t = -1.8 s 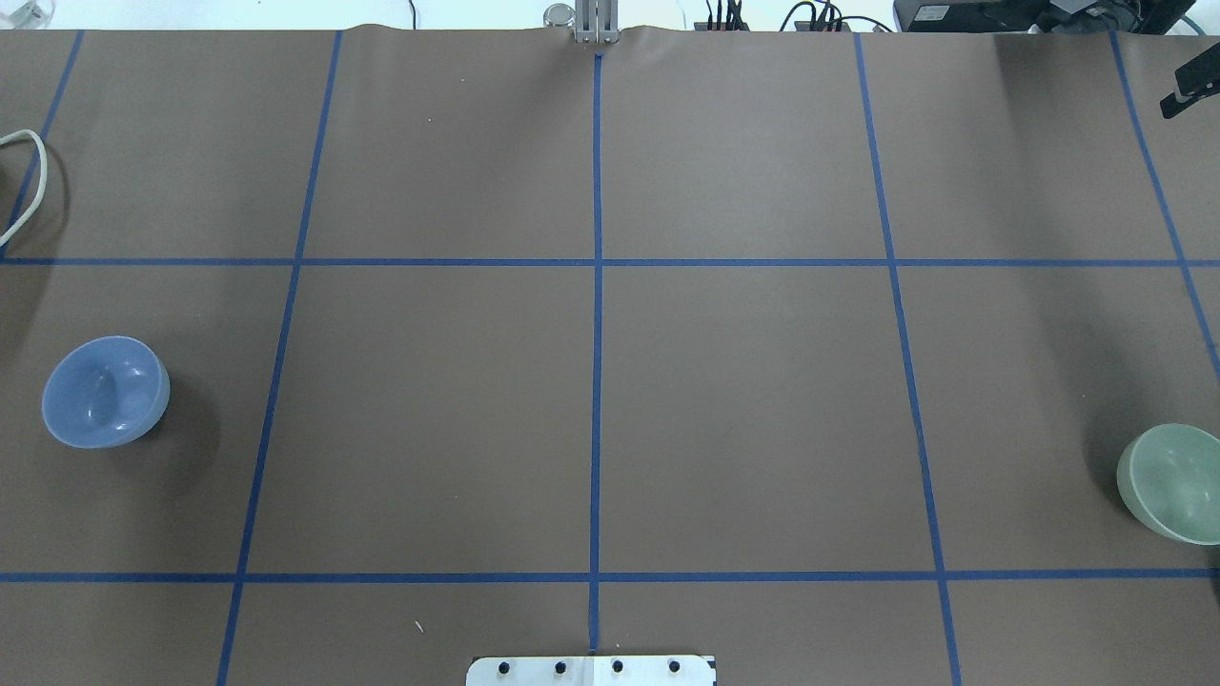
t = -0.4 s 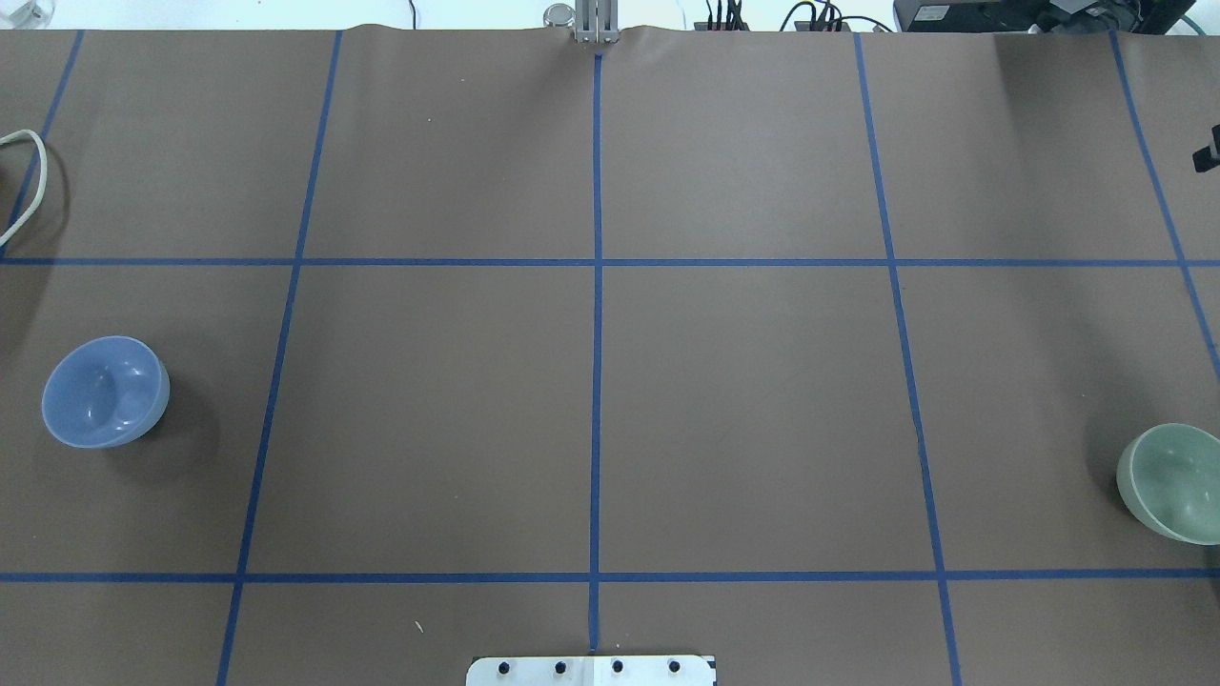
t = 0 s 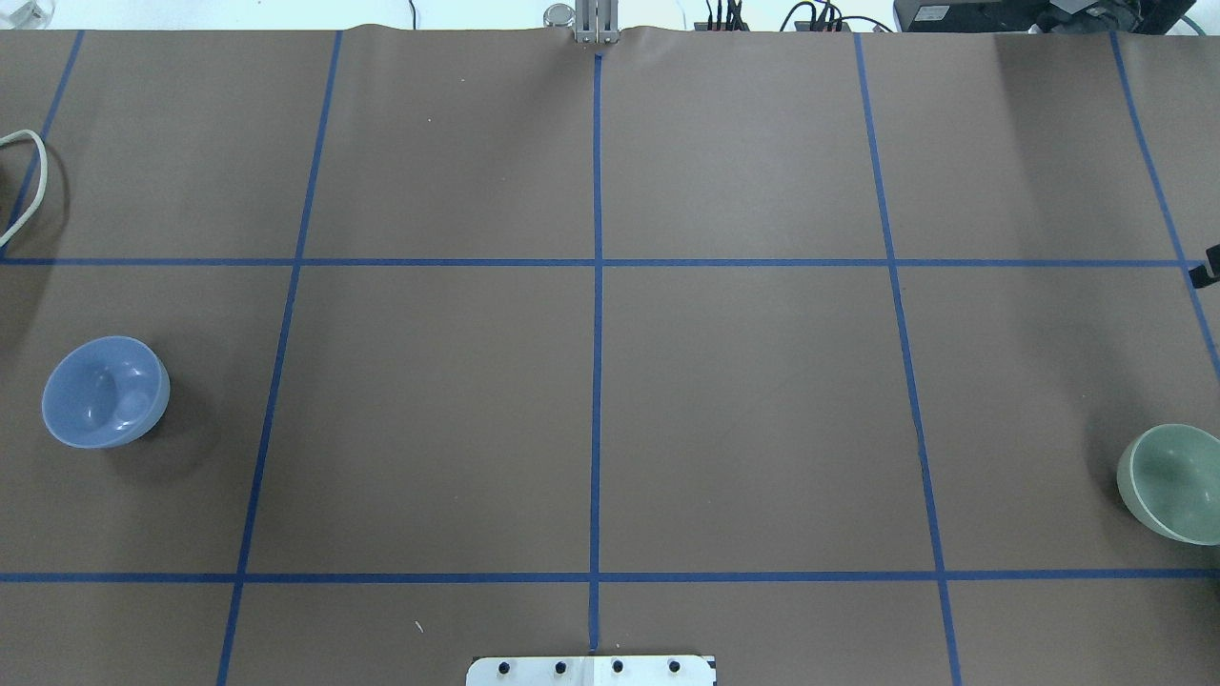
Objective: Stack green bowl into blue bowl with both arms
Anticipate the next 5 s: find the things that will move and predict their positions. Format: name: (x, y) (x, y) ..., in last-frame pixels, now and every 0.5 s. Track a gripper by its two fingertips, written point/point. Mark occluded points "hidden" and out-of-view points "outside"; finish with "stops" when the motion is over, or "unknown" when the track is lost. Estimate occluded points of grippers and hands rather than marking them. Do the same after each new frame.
blue bowl: (105, 393) (105, 393) (105, 393) (105, 393) (105, 393) (105, 393) (110, 383) (155, 357) (236, 305) (411, 293) (540, 313)
green bowl: (1180, 484) (1180, 484) (1180, 484) (1180, 484) (1180, 484) (1180, 484) (1174, 472) (1153, 450) (1119, 418) (1034, 304) (940, 213)
robot's left gripper: outside outside/(21, 296) (8, 331)/(68, 342) (35, 354)/(93, 367) (42, 362)/(100, 375) (46, 364)/(99, 376) (71, 369)/(89, 373) (91, 366)/(94, 367) (203, 299)/(206, 300) (377, 281)/(380, 281) (493, 322)/(496, 321)
robot's right gripper: (1193, 278)/outside outside outside (1203, 439)/outside (1195, 452)/outside (1195, 461)/outside (1209, 461)/outside (1207, 455)/(1211, 454) (1159, 413)/(1162, 413) (1081, 312)/(1084, 312) (987, 216)/(991, 217)

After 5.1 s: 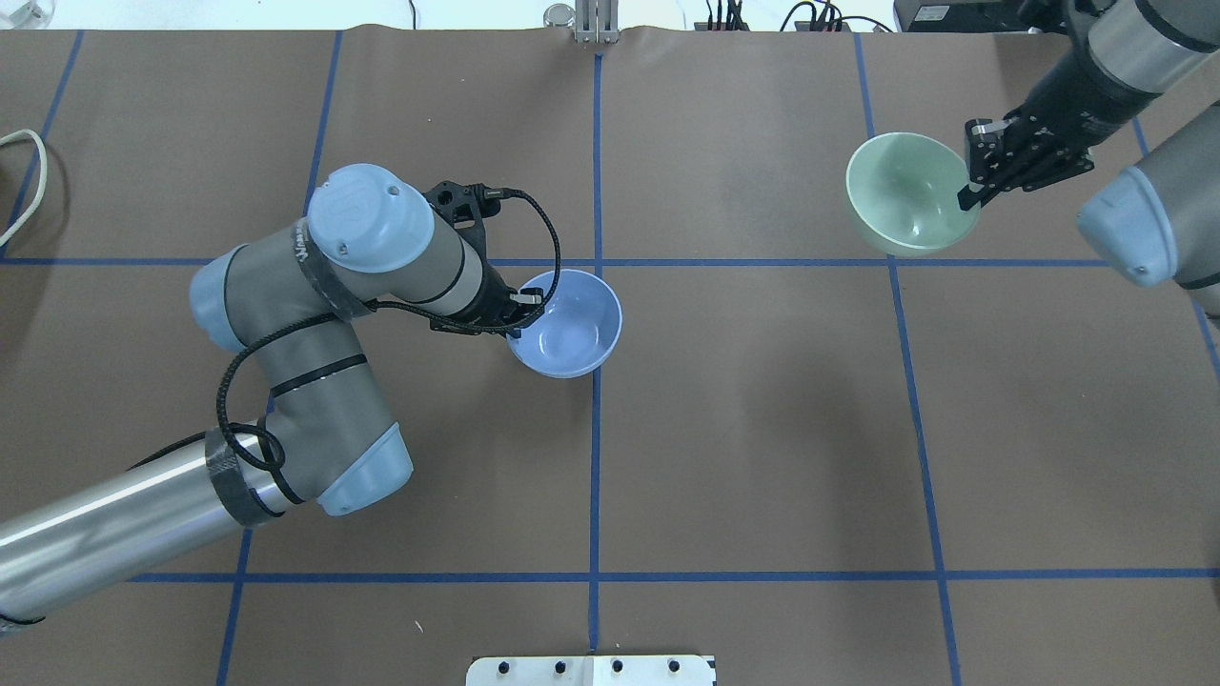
blue bowl: (564, 324) (583, 345) stops
green bowl: (913, 194) (875, 182) (819, 191) (760, 203) (678, 231) (604, 292) (580, 350) (581, 355) (589, 334) stops
robot's left gripper: (509, 330)/(512, 330) (532, 352)/(535, 352) (538, 360)/(543, 360) (465, 326)/(529, 325) (229, 229)/(296, 236) outside/(27, 179) outside outside outside outside outside
robot's right gripper: (963, 207)/(967, 208) (921, 196)/(925, 196) (917, 193)/(921, 193) (867, 194)/(871, 195) (734, 247)/(738, 248) (660, 307)/(663, 308) (632, 365)/(635, 366) (634, 372)/(637, 373) (647, 344)/(651, 344) (642, 334)/(646, 334) (639, 335)/(643, 335)

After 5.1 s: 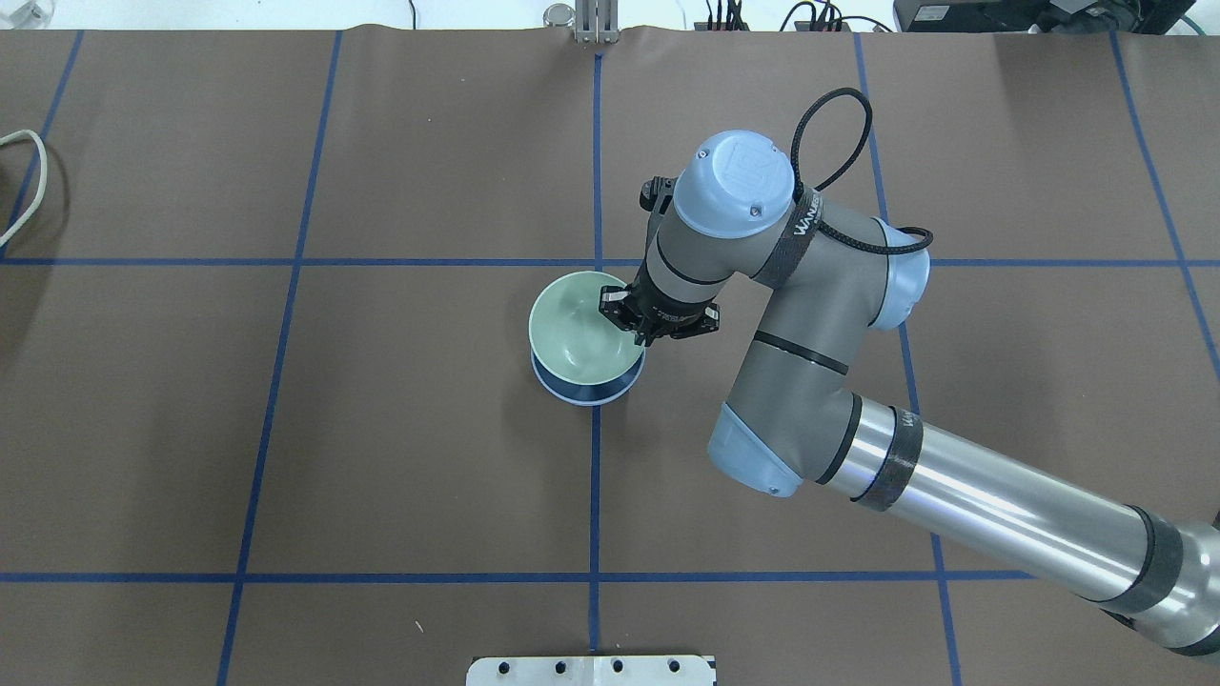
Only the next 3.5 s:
robot's right gripper: (640, 338)/(643, 339) (637, 345)/(640, 346) (636, 348)/(640, 348) (634, 330)/(676, 336) (755, 202)/(825, 210) (1018, 129)/(1087, 129) (1203, 139)/outside outside

